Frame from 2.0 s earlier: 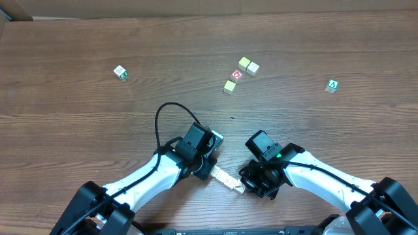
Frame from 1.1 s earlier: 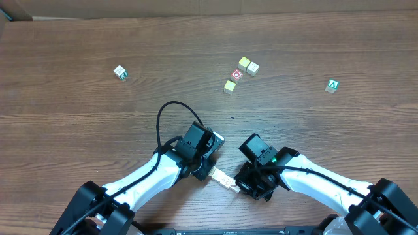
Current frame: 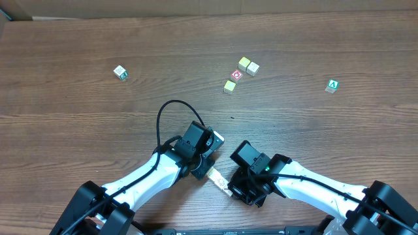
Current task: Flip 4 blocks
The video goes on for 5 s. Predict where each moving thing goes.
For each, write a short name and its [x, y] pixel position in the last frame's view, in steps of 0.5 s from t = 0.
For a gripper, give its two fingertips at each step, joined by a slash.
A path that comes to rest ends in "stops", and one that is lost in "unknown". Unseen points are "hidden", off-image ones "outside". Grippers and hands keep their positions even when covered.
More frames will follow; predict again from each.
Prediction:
robot's left gripper: [205, 160]/[205, 160] [205, 158]/[205, 158] [206, 158]/[206, 158] [206, 157]/[206, 157] [207, 157]/[207, 157] [201, 156]/[201, 156] [195, 157]/[195, 157] [199, 163]/[199, 163] stops

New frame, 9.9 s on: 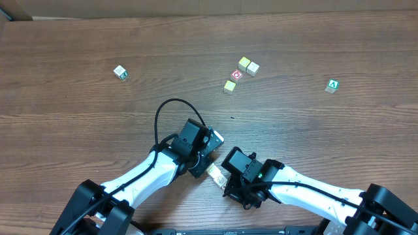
pale wooden block with line pattern: [209, 166] [208, 165] [208, 165] [208, 164] [209, 163] [209, 162] [210, 161] [211, 161] [214, 159] [216, 157] [216, 156]
pale wooden block with diagonal mark: [228, 188] [226, 189] [224, 189] [223, 189] [221, 189] [219, 189] [218, 189] [217, 189] [216, 188] stops
robot's left gripper: [205, 159]/[205, 159] [203, 158]/[203, 158] [204, 156]/[204, 156] [205, 155]/[205, 155] [205, 154]/[206, 154] [207, 153]/[207, 153] [208, 153]/[208, 153] [209, 152]/[209, 152] stops
robot's right gripper: [233, 195]/[233, 195] [230, 197]/[230, 197] [228, 197]/[228, 197] [227, 198]/[227, 198] [223, 200]/[223, 200] [222, 201]/[222, 201] [220, 202]/[220, 202] [219, 202]/[219, 202] [218, 203]/[218, 203] stops

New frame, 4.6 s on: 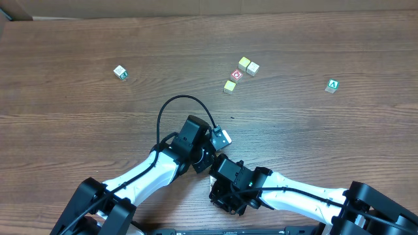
robot's left gripper: [213, 152]/[213, 152] [212, 152]/[212, 152] [212, 152]/[212, 152] [216, 149]/[216, 149] [215, 148]/[215, 148] [214, 146]/[214, 146] [213, 143]/[213, 143] [212, 143]/[212, 143] [190, 137]/[190, 137] [185, 146]/[185, 146] [197, 162]/[197, 162]
robot's right gripper: [215, 202]/[215, 202] [215, 202]/[215, 202] [215, 202]/[215, 202] [215, 199]/[215, 199] [215, 198]/[215, 198] [216, 197]/[216, 197] [216, 197]/[216, 197] [216, 206]/[216, 206] [224, 208]/[224, 208] [239, 191]/[239, 191] [244, 186]/[244, 186]

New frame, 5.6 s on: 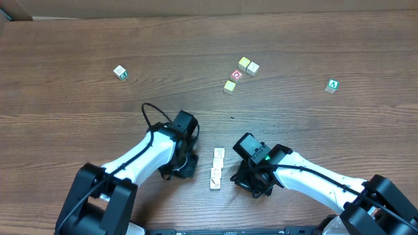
robot's left gripper: [183, 176]/[183, 176] [183, 176]/[183, 176] [198, 175]/[198, 175] [204, 173]/[204, 173] [208, 173]/[208, 173] [209, 172]/[209, 172] [209, 171]/[210, 171] [200, 180]/[200, 180] [203, 184]/[203, 184] [206, 183]/[206, 183] [206, 182]/[207, 182]

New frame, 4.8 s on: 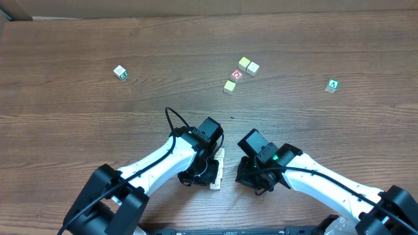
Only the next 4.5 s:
robot's left gripper: [206, 183]/[206, 183] [208, 182]/[208, 182] [207, 182]/[207, 182] [194, 179]/[194, 179] [187, 173]/[188, 173] stops
robot's right gripper: [243, 181]/[243, 181] [243, 181]/[243, 181] [244, 181]/[244, 181] [242, 184]/[242, 184] [226, 209]/[226, 209] [219, 210]/[219, 210] [218, 202]/[218, 202] [219, 199]/[220, 199] [220, 197]/[220, 197] [221, 194]/[221, 194]

